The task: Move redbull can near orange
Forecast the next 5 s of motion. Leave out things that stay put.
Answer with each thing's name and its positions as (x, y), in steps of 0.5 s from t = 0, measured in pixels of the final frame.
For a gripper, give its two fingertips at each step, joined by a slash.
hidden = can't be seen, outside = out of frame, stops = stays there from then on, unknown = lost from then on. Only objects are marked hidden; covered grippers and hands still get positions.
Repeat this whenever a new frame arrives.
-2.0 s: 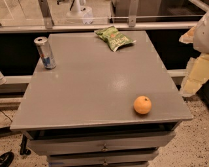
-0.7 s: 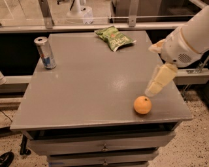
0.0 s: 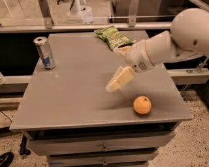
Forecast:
white robot gripper with yellow fingers: (107, 89)/(115, 50) (93, 83)/(104, 46) (86, 81)/(99, 45) (79, 77)/(90, 42) (72, 73)/(82, 40) (65, 69)/(75, 39) (57, 66)/(69, 38) (47, 65)/(60, 39) (40, 64)/(53, 41) (38, 62)/(49, 42) (41, 58)/(50, 42)

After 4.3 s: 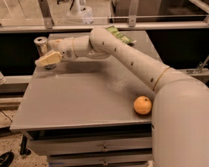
silver and blue Red Bull can: (45, 53) (47, 51) (50, 49) (57, 47) (74, 44) (88, 43) (97, 43) (108, 43) (124, 44) (144, 49) (157, 56)
white robot gripper with yellow fingers: (37, 63)/(49, 42) (40, 59)/(50, 42) (43, 55)/(51, 42) (50, 52)/(57, 40) (68, 50)/(75, 38) (81, 50)/(89, 36) (90, 50)/(98, 36) (101, 50)/(108, 35) (116, 51)/(126, 35) (135, 57)/(147, 41) (146, 63)/(159, 48)

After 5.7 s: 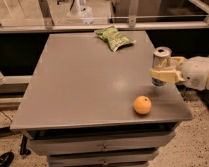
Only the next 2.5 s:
silver and blue Red Bull can: (161, 66) (159, 71) (159, 73) (160, 76) (161, 77) (161, 77)
white robot gripper with yellow fingers: (151, 72)/(163, 59) (149, 76)/(162, 65) (150, 77)/(162, 67) (145, 83)/(165, 66) (146, 86)/(172, 63) (149, 86)/(176, 61)

